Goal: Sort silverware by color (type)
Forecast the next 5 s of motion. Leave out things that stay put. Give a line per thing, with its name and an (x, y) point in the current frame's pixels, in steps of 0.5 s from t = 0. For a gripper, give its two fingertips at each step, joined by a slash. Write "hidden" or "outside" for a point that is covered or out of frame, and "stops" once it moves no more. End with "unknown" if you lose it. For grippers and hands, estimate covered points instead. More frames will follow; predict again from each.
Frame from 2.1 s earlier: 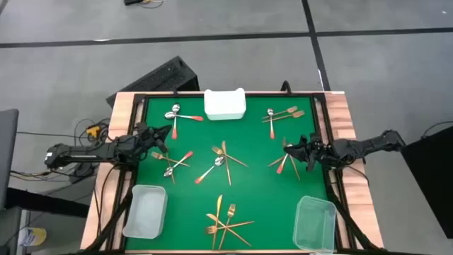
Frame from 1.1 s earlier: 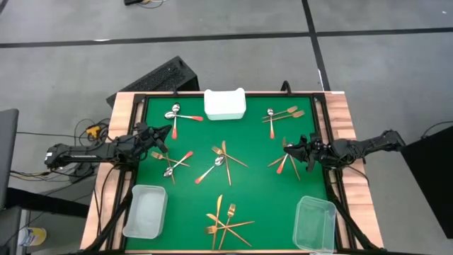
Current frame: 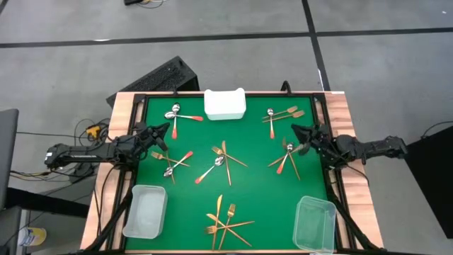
copper fork: (291, 157) (291, 157) (291, 157) (291, 157) (292, 157) (289, 148) (287, 144) (287, 146) (287, 148) (284, 169) (299, 194)
red-handled silver spoon: (285, 159) (285, 159) (285, 159) (285, 159) (285, 159) (283, 157) (284, 161) (288, 169) (291, 177) stops
robot's left gripper: (169, 123)/(169, 123) (171, 121)/(171, 121) (179, 125)/(180, 127) (183, 129)/(185, 133) (182, 128)/(184, 131) (183, 129)/(185, 132) (183, 129)/(184, 131) (183, 129)/(184, 131) (184, 128)/(185, 130) (201, 136)/(203, 140) (210, 141)/(211, 145)
robot's right gripper: (292, 124)/(292, 123) (298, 113)/(299, 112) (286, 126)/(288, 125) (283, 140)/(288, 137) (282, 145)/(288, 142) (273, 138)/(274, 138) (276, 119)/(276, 119) (278, 138)/(279, 138) (281, 138)/(281, 138) (276, 161)/(276, 160) (289, 185)/(289, 185)

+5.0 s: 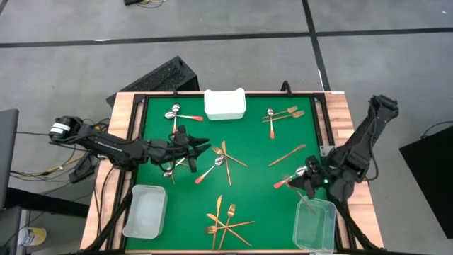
copper fork: (299, 194) (306, 209) (307, 217) (308, 220) (308, 220) hidden hidden hidden hidden (323, 222) (323, 222)
robot's left gripper: (210, 141)/(211, 145) (207, 143)/(209, 146) (207, 139)/(209, 143) (209, 136)/(211, 139) (208, 134)/(210, 137) (208, 133)/(210, 137) (208, 133)/(210, 137) (208, 133)/(210, 136) (208, 133)/(210, 136) (207, 131)/(209, 135) (202, 132)/(204, 135)
robot's right gripper: (289, 185)/(289, 185) (296, 203)/(297, 202) (308, 204)/(311, 202) (312, 215)/(314, 211) (305, 224)/(307, 219) (306, 218)/(308, 214) (315, 216)/(316, 215) (323, 217)/(324, 215) (322, 221)/(326, 216) (309, 195)/(318, 187) (281, 156)/(289, 150)

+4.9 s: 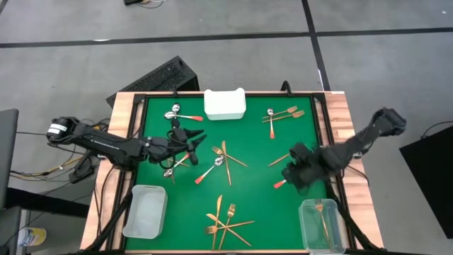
copper knife: (288, 154) (288, 154) (288, 154) (288, 154) (288, 154) (288, 154) hidden (288, 154) (287, 153) (281, 153) (274, 154)
robot's left gripper: (204, 131)/(206, 135) (191, 131)/(194, 134) (188, 126)/(191, 129) (189, 128)/(192, 131) (189, 127)/(192, 130) (188, 127)/(191, 130) (188, 127)/(191, 130) (188, 127)/(191, 129) (190, 128)/(192, 131) (191, 129)/(193, 132) (199, 132)/(201, 135)
robot's right gripper: (287, 163)/(295, 157) (272, 131)/(280, 126) (264, 123)/(271, 119) (242, 139)/(246, 133) (260, 131)/(266, 127) (282, 154)/(283, 148) (285, 163)/(285, 157) (281, 158)/(281, 155) (287, 159)/(287, 150) (285, 157)/(285, 156) (257, 146)/(257, 146)

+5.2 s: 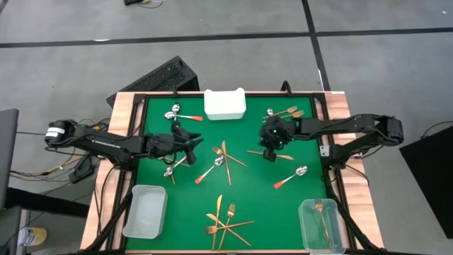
copper knife: (271, 154) (271, 154) (270, 154) (264, 154) (261, 150) (259, 150) (258, 149) (259, 148) (260, 146) (259, 145) (257, 144)
robot's right gripper: (259, 146)/(260, 145) (266, 154)/(268, 149) (263, 156)/(264, 153) (256, 150)/(256, 149) (254, 148)/(256, 146) (262, 151)/(264, 148) (260, 151)/(261, 149) (263, 151)/(264, 149) (263, 148)/(263, 148) (260, 142)/(262, 139) (252, 144)/(255, 140)

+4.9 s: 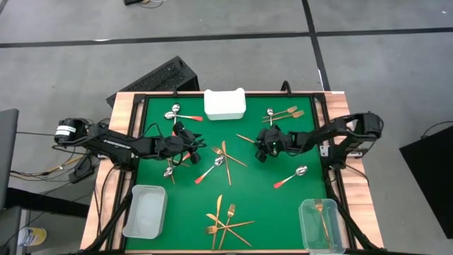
copper knife: (257, 144) (257, 143) (258, 144) (256, 138) (256, 140) (256, 143) (257, 141) (260, 142) (262, 142) (259, 137) (241, 114)
robot's left gripper: (202, 135)/(205, 139) (202, 135)/(204, 138) (203, 136)/(205, 139) (204, 135)/(206, 138) (218, 133)/(221, 142) (235, 133)/(237, 143) (234, 130)/(235, 139) (240, 129)/(240, 137) (244, 127)/(243, 134) (244, 130)/(244, 131) (222, 110)/(222, 110)
robot's right gripper: (253, 144)/(256, 139) (250, 144)/(252, 141) (249, 142)/(249, 142) (248, 135)/(248, 134) (248, 139)/(248, 138) (248, 141)/(249, 140) (249, 139)/(249, 138) (249, 138)/(249, 137) (250, 135)/(250, 135) (250, 135)/(250, 134) (253, 127)/(256, 123)

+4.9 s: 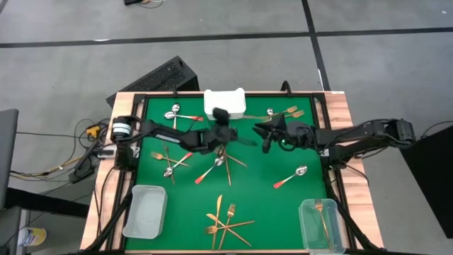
copper knife: (246, 117) (221, 104) (216, 104) (220, 104) stops
robot's left gripper: (228, 114)/(228, 114) (202, 101)/(202, 101) (200, 99)/(200, 100) (201, 94)/(201, 101) (203, 115)/(205, 121) (204, 139)/(206, 144) (214, 133)/(216, 139) (203, 129)/(206, 134) (205, 133)/(208, 138) (211, 142)/(212, 148) (209, 129)/(210, 135)
robot's right gripper: (252, 128)/(255, 124) (254, 131)/(257, 127) (254, 132)/(257, 128) (253, 135)/(256, 130) (252, 144)/(255, 139) (252, 145)/(254, 139) (252, 138)/(254, 133) (253, 131)/(256, 127) (253, 131)/(256, 127) (249, 140)/(251, 136) (251, 123)/(255, 120)

